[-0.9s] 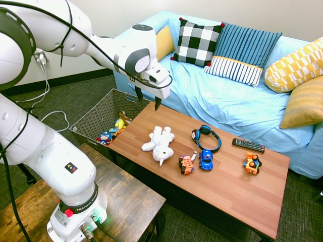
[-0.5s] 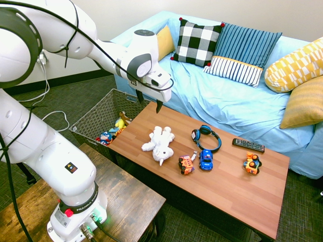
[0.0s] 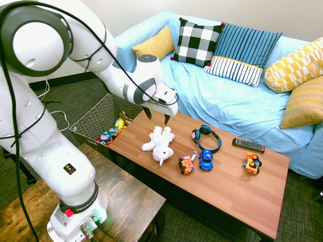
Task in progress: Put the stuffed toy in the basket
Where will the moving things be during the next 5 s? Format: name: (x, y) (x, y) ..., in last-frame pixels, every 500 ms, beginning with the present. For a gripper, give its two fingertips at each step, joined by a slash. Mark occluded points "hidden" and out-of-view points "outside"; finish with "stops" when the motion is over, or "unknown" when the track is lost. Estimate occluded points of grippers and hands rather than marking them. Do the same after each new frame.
white stuffed unicorn: (159, 144) (159, 144) (160, 144) (160, 144) (162, 144) (163, 144) (162, 139) (159, 132) (155, 124) (137, 101) (120, 98)
gripper: (166, 124)/(152, 118) (166, 133)/(152, 129) (167, 143)/(153, 139) (169, 147)/(156, 142) (168, 151)/(155, 146) (170, 151)/(157, 145) (169, 149)/(161, 145) (166, 145)/(162, 143) (156, 125)/(154, 125) (139, 100)/(137, 100) (120, 99)/(118, 98)

